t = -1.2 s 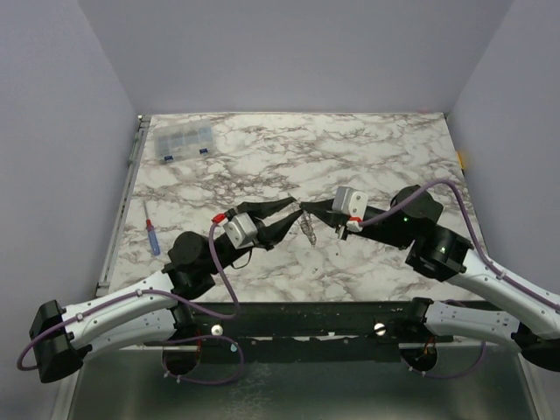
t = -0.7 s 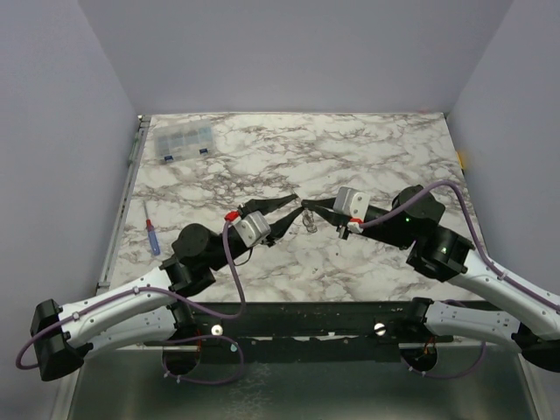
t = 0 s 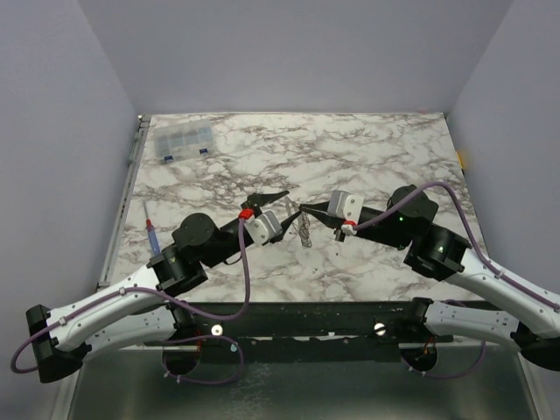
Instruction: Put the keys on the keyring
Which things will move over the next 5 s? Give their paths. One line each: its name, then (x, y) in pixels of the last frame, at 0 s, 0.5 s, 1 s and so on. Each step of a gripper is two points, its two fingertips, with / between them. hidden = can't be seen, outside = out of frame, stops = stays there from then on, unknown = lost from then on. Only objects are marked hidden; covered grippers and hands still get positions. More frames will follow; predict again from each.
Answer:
large metal keyring: (301, 224) (305, 222) (309, 218) (313, 212) (314, 212) (314, 213) (315, 215) stops
robot's left gripper: (289, 192)/(300, 210) (285, 191)/(299, 216) (257, 199)/(278, 220) (266, 178)/(282, 181) (298, 178)/(305, 178) (298, 187)/(302, 187) (302, 189)/(307, 189) (305, 191)/(312, 191) (304, 191)/(319, 192) (281, 177)/(305, 182) (209, 181)/(241, 184)
robot's right gripper: (299, 206)/(299, 206) (299, 206)/(299, 206) (292, 211)/(312, 192) (318, 185)/(344, 183) (331, 194)/(355, 195) (334, 193)/(357, 195) (334, 196)/(357, 197) (335, 195)/(357, 196) (334, 193)/(357, 195) (329, 187)/(352, 185) (339, 181)/(364, 179)

